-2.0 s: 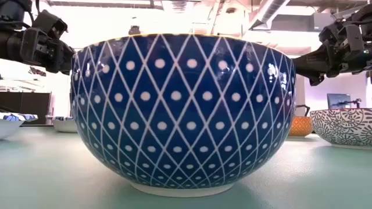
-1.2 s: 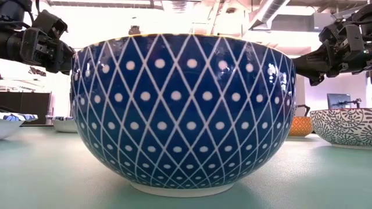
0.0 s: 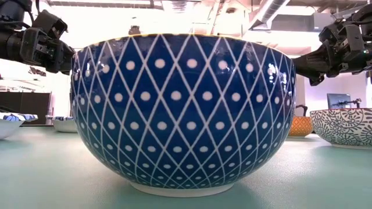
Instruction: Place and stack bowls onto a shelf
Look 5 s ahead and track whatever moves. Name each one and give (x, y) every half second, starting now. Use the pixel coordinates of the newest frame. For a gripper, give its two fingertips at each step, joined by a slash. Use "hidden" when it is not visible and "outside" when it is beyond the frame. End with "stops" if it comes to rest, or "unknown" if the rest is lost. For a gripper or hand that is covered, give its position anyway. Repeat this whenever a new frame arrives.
orange bowl: (298, 127) (298, 127) (298, 127) (298, 127) (298, 127) (298, 127) (298, 127) (298, 127) (298, 127) (297, 125) (294, 85)
robot's left gripper: (98, 65)/(98, 65) (98, 65)/(98, 65) (99, 61)/(99, 61) (102, 44)/(102, 44) (103, 68)/(105, 63) (104, 75)/(108, 71) (106, 77)/(109, 72) (106, 76)/(109, 71) (105, 80)/(108, 76) (104, 80)/(108, 76) (108, 72)/(111, 66)
robot's right gripper: (288, 66)/(286, 71) (288, 66)/(286, 70) (283, 67)/(284, 70) (289, 65)/(293, 69) (298, 82)/(304, 86) (301, 88)/(309, 92) (314, 110)/(324, 112) (304, 112)/(314, 113) (303, 122)/(312, 123) (304, 121)/(306, 121) (301, 84)/(302, 84)

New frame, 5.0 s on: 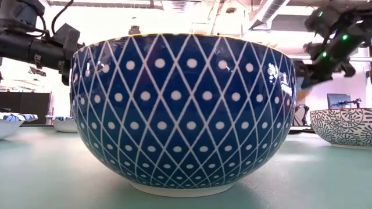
orange bowl: (294, 85) (263, 48) (243, 44) (223, 44) (213, 43) (212, 43) (210, 46) hidden hidden hidden hidden
robot's left gripper: (108, 72)/(111, 66) (132, 53)/(134, 48) (174, 36)/(180, 33) (199, 37)/(207, 38) (196, 38)/(203, 40) (198, 39)/(200, 39) (199, 37)/(199, 37) (204, 18)/(205, 19) (193, 21)/(199, 23) (192, 47)/(196, 48) (188, 56)/(191, 56)
robot's right gripper: (301, 84)/(302, 84) (275, 44)/(276, 44) (256, 40)/(257, 40) (233, 43)/(234, 43) (225, 40)/(226, 39) (223, 38)/(227, 36) (219, 43)/(226, 38) (227, 44)/(228, 43) (234, 49)/(235, 48) (224, 81)/(225, 81) (224, 108)/(225, 108)

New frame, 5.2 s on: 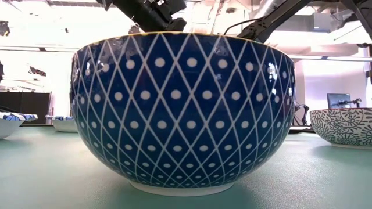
robot's left gripper: (188, 56)/(191, 57) (185, 60)/(188, 61) (181, 63)/(184, 64) (187, 57)/(191, 56) (191, 53)/(194, 52) (190, 53)/(194, 52) (192, 55)/(196, 54) stops
robot's right gripper: (226, 111)/(227, 110) (224, 89)/(227, 89) (253, 58)/(257, 60) (298, 70)/(303, 74) (338, 112)/(344, 114) (339, 114)/(345, 117) (354, 127)/(357, 128) (362, 135)/(362, 135) (343, 114)/(344, 115) (344, 104)/(345, 108) (354, 122)/(354, 122)

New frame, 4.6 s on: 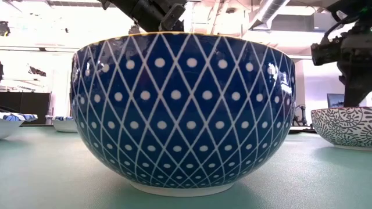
black-and-white patterned bowl: (357, 128) (357, 128) (357, 128) (345, 126) (307, 96) hidden hidden hidden hidden hidden hidden
robot's left gripper: (192, 55)/(196, 54) (192, 55)/(196, 54) (192, 55)/(196, 54) (193, 55)/(197, 53) (201, 45)/(205, 42) (204, 42)/(207, 39) (202, 47)/(205, 44) (200, 52)/(203, 50) (195, 54)/(198, 53) (186, 46)/(189, 45) (185, 48)/(188, 47)
robot's right gripper: (347, 109)/(348, 111) (355, 123)/(355, 122) (353, 119)/(353, 119) (337, 115)/(337, 115) (291, 91)/(291, 92) (240, 50)/(241, 50) (232, 75)/(233, 75) (230, 93)/(231, 93) (231, 92)/(234, 92) (221, 89)/(223, 90) (222, 89)/(224, 89)

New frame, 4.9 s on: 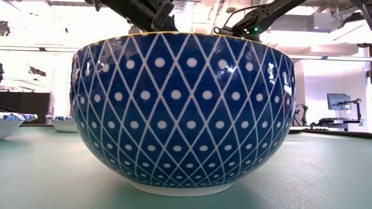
robot's left gripper: (185, 48)/(188, 47) (183, 51)/(186, 50) (186, 45)/(189, 43) (190, 38)/(192, 33) (190, 34)/(191, 28) (190, 34)/(191, 25) (206, 45)/(208, 37) (209, 49)/(215, 45) (203, 51)/(211, 48) (201, 55)/(208, 53) (201, 55)/(208, 53)
robot's right gripper: (221, 94)/(224, 95) (242, 67)/(244, 68) (318, 44)/(313, 51) outside outside outside (311, 76)/(311, 76) (254, 64)/(255, 64) (240, 55)/(241, 55) (235, 65)/(236, 65) (239, 74)/(240, 74)

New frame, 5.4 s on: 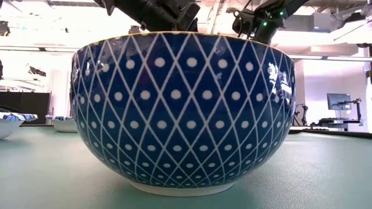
blue lattice-patterned bowl: (184, 114) (184, 114) (184, 114) (184, 114) (184, 114) (184, 114) (184, 114) (191, 112) (186, 111) (171, 110) (155, 110)
robot's left gripper: (203, 56)/(210, 53) (202, 57)/(210, 54) (201, 59)/(208, 57) (197, 65)/(203, 63) (164, 67)/(167, 63) (156, 103)/(158, 105) (167, 92)/(169, 87) (176, 96)/(165, 81) (182, 89)/(173, 70) (175, 110)/(170, 101) (164, 97)/(164, 97)
robot's right gripper: (240, 85)/(240, 85) (231, 76)/(234, 77) (232, 85)/(236, 86) (232, 78)/(235, 79) (246, 54)/(247, 57) (261, 46)/(261, 51) (257, 68)/(254, 79) (254, 50)/(254, 62) (258, 57)/(258, 67) stops

